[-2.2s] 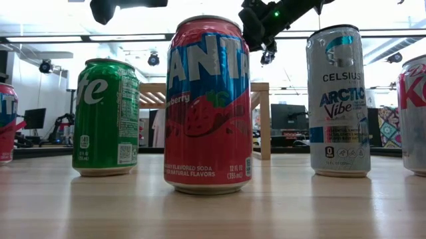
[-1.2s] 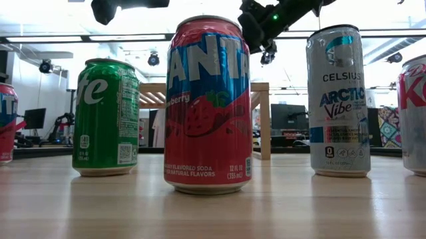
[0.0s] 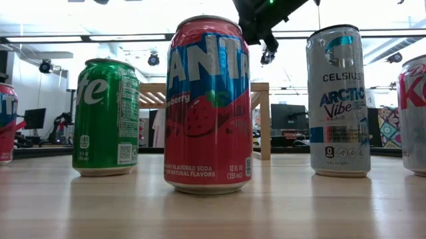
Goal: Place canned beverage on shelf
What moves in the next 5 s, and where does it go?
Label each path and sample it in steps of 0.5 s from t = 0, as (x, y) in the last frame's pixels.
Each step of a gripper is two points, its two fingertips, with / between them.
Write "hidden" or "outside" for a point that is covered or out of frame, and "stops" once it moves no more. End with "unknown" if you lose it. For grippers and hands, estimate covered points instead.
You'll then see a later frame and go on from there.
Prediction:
robot's right gripper: (228, 47)/(228, 47) (238, 57)/(238, 57) (232, 62)/(232, 62) (244, 68)/(244, 68) (233, 61)/(233, 62) (230, 60)/(230, 60) (216, 54)/(217, 54) (219, 55)/(220, 55) (220, 55)/(220, 55) (219, 57)/(219, 57) (209, 46)/(209, 46)

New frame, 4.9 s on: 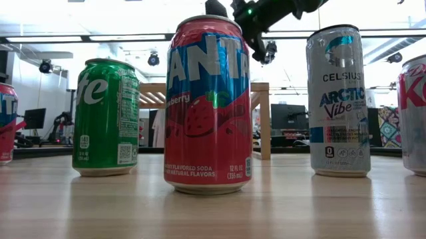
robot's right gripper: (212, 52)/(212, 52) (202, 20)/(202, 20) (246, 23)/(246, 23) (240, 20)/(240, 20) (248, 9)/(248, 9) (250, 11)/(250, 11) (271, 24)/(271, 24) outside outside outside outside

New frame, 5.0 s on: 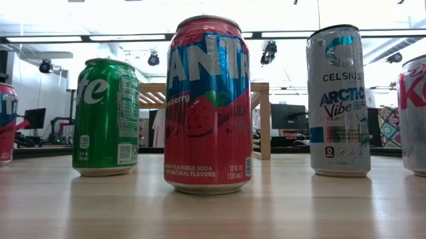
robot's left gripper: outside outside outside (111, 8)/outside (116, 44)/(94, 29) (121, 59)/(98, 47) (125, 70)/(106, 60) (129, 80)/(116, 71) (130, 79)/(117, 69) (122, 83)/(107, 73) (123, 87)/(109, 81)

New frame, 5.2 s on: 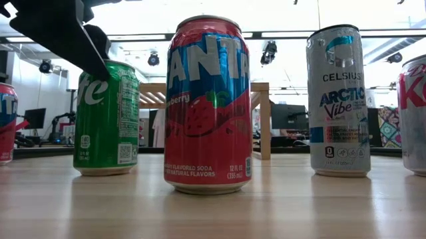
green Sprite can: (107, 118) (109, 95) (111, 72) (115, 52) (125, 44) (134, 39) (137, 46) (140, 54) (143, 60) stops
robot's left gripper: (123, 87)/(110, 80) (127, 96)/(117, 93) (128, 90)/(120, 85) (129, 22)/(125, 20) (119, 17)/(129, 17) (135, 29)/(145, 27) (143, 47)/(153, 44) (142, 55)/(152, 52) (142, 55)/(154, 51) (142, 43)/(154, 39) (139, 19)/(144, 13)

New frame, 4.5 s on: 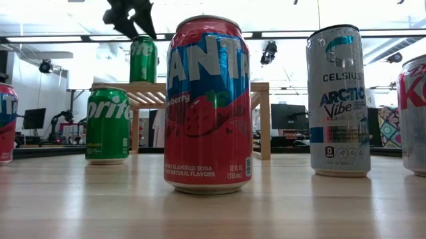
green Sprite can: (143, 60) (143, 60) (143, 60) (144, 61) (144, 62) (145, 63) (150, 65) (153, 65) stops
robot's left gripper: (142, 43)/(154, 39) (139, 19)/(144, 13) (135, 34)/(135, 34) (136, 54)/(136, 54) (142, 55)/(142, 55) (132, 62)/(132, 62) (140, 59)/(140, 59) (148, 61)/(148, 61) (148, 58)/(148, 58) (151, 61)/(151, 61) (152, 60)/(152, 60)

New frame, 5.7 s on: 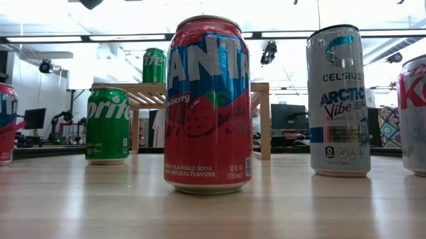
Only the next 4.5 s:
robot's left gripper: outside outside outside outside (135, 1)/(135, 1) outside outside outside outside outside
robot's right gripper: outside outside outside outside (243, 9)/(243, 9) (249, 15)/(249, 15) (298, 33)/(298, 33) (313, 44)/(314, 44) (294, 59)/(294, 59) (286, 59)/(286, 59)

